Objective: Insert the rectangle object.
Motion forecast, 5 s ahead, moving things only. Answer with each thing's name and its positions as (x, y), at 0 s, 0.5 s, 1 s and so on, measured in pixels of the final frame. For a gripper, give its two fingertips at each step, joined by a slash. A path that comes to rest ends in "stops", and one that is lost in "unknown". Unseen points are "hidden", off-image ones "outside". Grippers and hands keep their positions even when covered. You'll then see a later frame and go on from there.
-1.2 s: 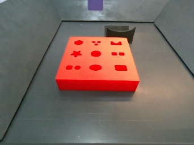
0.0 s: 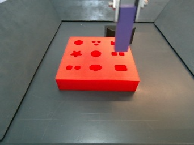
purple rectangular block: (125, 28) (134, 34) (139, 45) (139, 44) (136, 45) (133, 45) (127, 50) (125, 53) (123, 59) (121, 65) (121, 65)
gripper: (133, 19)/(115, 20) (144, 26)/(127, 27) (148, 38)/(133, 39) (147, 38)/(131, 39) (143, 39)/(128, 40) (141, 40)/(126, 40) (135, 44)/(121, 44) (133, 48)/(119, 47) (130, 56)/(117, 56) (127, 62)/(115, 62) (128, 63)/(115, 62)

